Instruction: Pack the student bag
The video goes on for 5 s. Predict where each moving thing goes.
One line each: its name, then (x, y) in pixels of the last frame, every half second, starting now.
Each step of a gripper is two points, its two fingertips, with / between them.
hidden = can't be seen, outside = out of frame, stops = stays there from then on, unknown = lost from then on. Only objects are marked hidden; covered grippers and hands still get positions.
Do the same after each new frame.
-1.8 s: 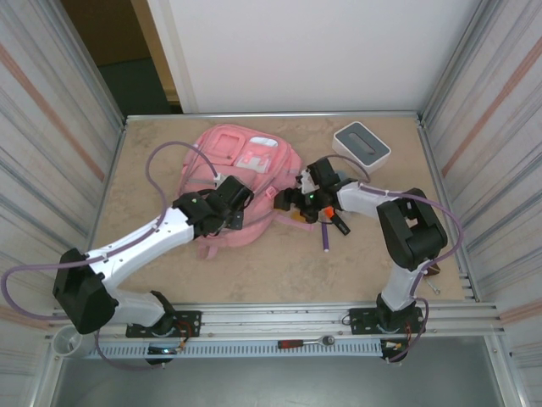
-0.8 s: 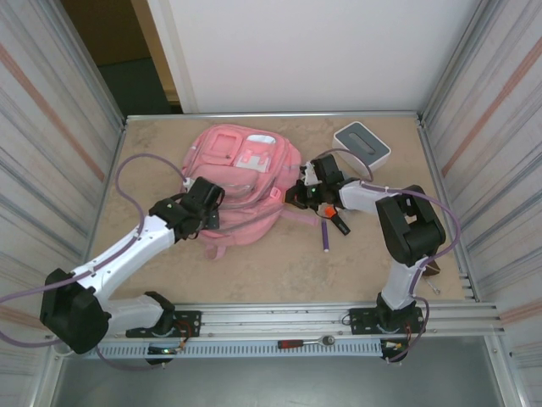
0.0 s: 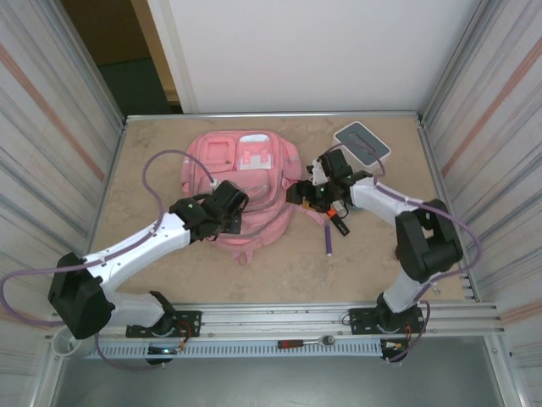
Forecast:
robot's left gripper: (229, 218)/(230, 218) (230, 218)/(231, 218) (230, 219)/(231, 219) (217, 220)/(217, 220) (216, 220)/(216, 220) (220, 218)/(220, 218) (220, 215)/(221, 215) (219, 216)/(219, 216) (205, 213)/(205, 213) (203, 219)/(203, 219) (218, 219)/(219, 219)
robot's right gripper: (286, 200)/(302, 205) (271, 199)/(287, 200) (270, 199)/(277, 201) (284, 190)/(284, 191) (283, 179)/(284, 180) (277, 193)/(291, 189) (255, 214)/(260, 197) (250, 204)/(251, 200) (257, 203)/(257, 202) (253, 202)/(253, 200) (260, 204)/(263, 189)

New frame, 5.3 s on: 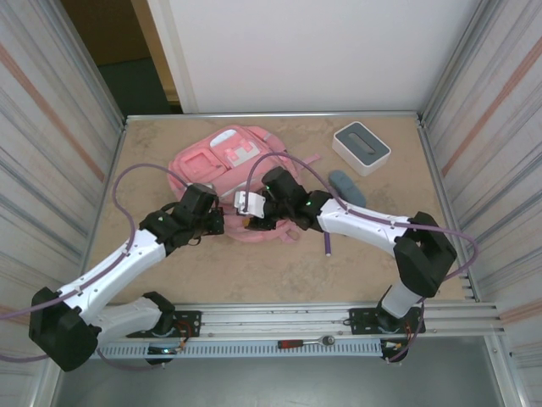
robot's left gripper: (218, 218)/(218, 218) (215, 216)/(215, 216) (183, 206)/(184, 206) (200, 222)/(209, 220) (213, 218)/(227, 219) (222, 216)/(232, 218) (229, 216)/(236, 218) (230, 212)/(234, 214) (231, 215)/(237, 217) (228, 215)/(228, 215) (207, 208)/(208, 208)
robot's right gripper: (245, 220)/(246, 206) (239, 210)/(240, 205) (249, 210)/(250, 209) (253, 208)/(254, 207) (254, 203)/(254, 202) stops

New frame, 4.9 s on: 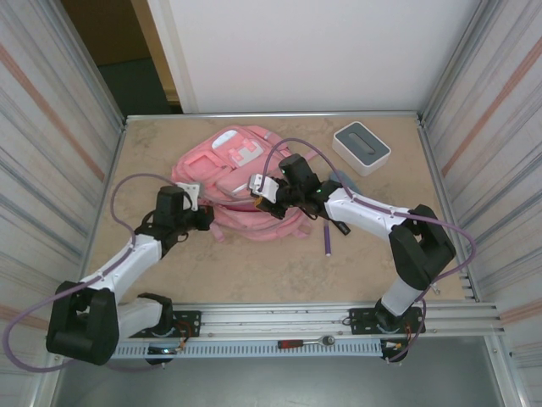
pink backpack: (242, 181) (246, 181) (246, 181) (246, 181) (250, 183) stops
blue glasses case: (347, 190) (347, 190) (347, 190) (347, 190) (347, 190) (347, 190) (356, 189) (351, 179) (298, 168) (258, 182) (247, 183)
robot's left gripper: (212, 210)/(212, 210) (203, 202)/(204, 202) (179, 191)/(203, 192) (207, 167)/(228, 185) (223, 169)/(224, 171) (217, 165)/(219, 166) (218, 166)/(219, 167) (215, 164)/(216, 165) (211, 159)/(213, 159) (213, 158)/(214, 159) (213, 153)/(215, 153)
robot's right gripper: (256, 201)/(256, 200) (255, 197)/(255, 196) (239, 175)/(240, 173) (239, 177)/(240, 175) (247, 172)/(257, 159) (334, 176)/(361, 174) (342, 186)/(363, 185) (348, 186)/(362, 186) (280, 170)/(292, 169) (252, 180)/(262, 184) (236, 170)/(255, 179)

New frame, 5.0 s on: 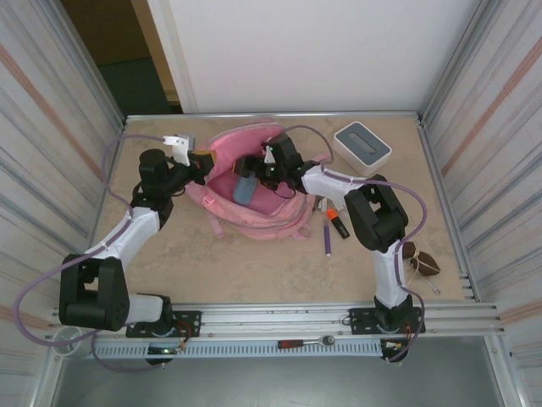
blue glasses case: (247, 183) (243, 182) (234, 180) stops
small clear plastic case: (336, 203) (336, 203) (336, 203) (337, 202) (338, 202) (340, 199) (351, 191) (354, 191) (355, 194) (270, 186) (250, 181)
robot's right gripper: (236, 170)/(255, 179) (246, 183)/(257, 186) (254, 184)/(271, 187) (334, 194)/(354, 195) (335, 203)/(354, 202) (334, 199)/(353, 198) (342, 194)/(365, 195) (347, 191)/(367, 188) (347, 186)/(358, 188) (266, 174)/(274, 178) (255, 176)/(272, 181)

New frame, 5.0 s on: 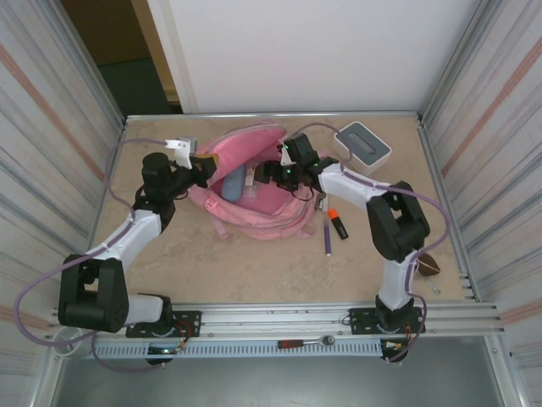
pink backpack: (253, 181) (255, 182) (238, 183) (239, 182) (237, 180) (236, 179) (235, 178) (239, 179) stops
small stapler: (322, 202) (322, 202) (334, 181) stops
robot's left gripper: (216, 157)/(218, 157) (218, 164)/(220, 165) (249, 189)/(259, 195) (220, 175)/(244, 192) (203, 189)/(215, 215) (209, 198)/(215, 216) (213, 206)/(213, 207) (216, 207)/(217, 208) stops
robot's right gripper: (256, 177)/(272, 182) (299, 185)/(315, 188) (281, 150)/(286, 151) (298, 166)/(315, 169) (274, 190)/(288, 191) (279, 166)/(289, 167) (274, 177)/(291, 171) (247, 210)/(262, 195) (241, 211)/(256, 195) (244, 204)/(252, 194) (249, 201)/(251, 198)

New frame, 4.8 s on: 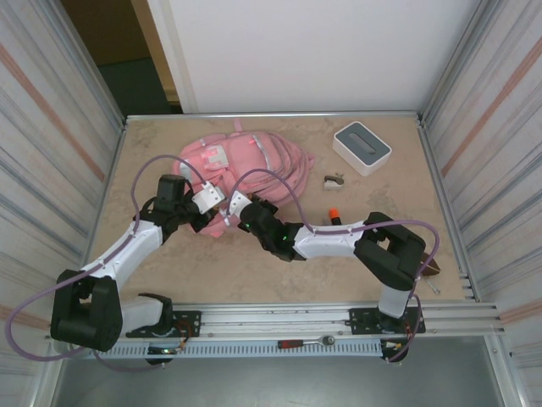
pink backpack: (241, 180) (241, 180) (241, 180) (242, 180) (242, 181) (239, 183) (236, 184) (225, 182) (213, 180) stops
robot's left gripper: (217, 206)/(218, 208) (217, 207)/(218, 208) (217, 207)/(218, 208) (217, 207)/(217, 208) (216, 201)/(222, 212) (250, 189)/(257, 209) (259, 196)/(259, 196) (242, 200)/(242, 200) (220, 203)/(220, 204) stops
robot's right gripper: (246, 201)/(249, 197) (255, 199)/(257, 198) (262, 198)/(263, 197) (282, 194)/(282, 194) (291, 193)/(291, 193) (284, 195)/(284, 195) (282, 197)/(282, 197) (290, 193)/(290, 193) (277, 196)/(282, 193) (260, 199)/(267, 194) (263, 200)/(263, 200)

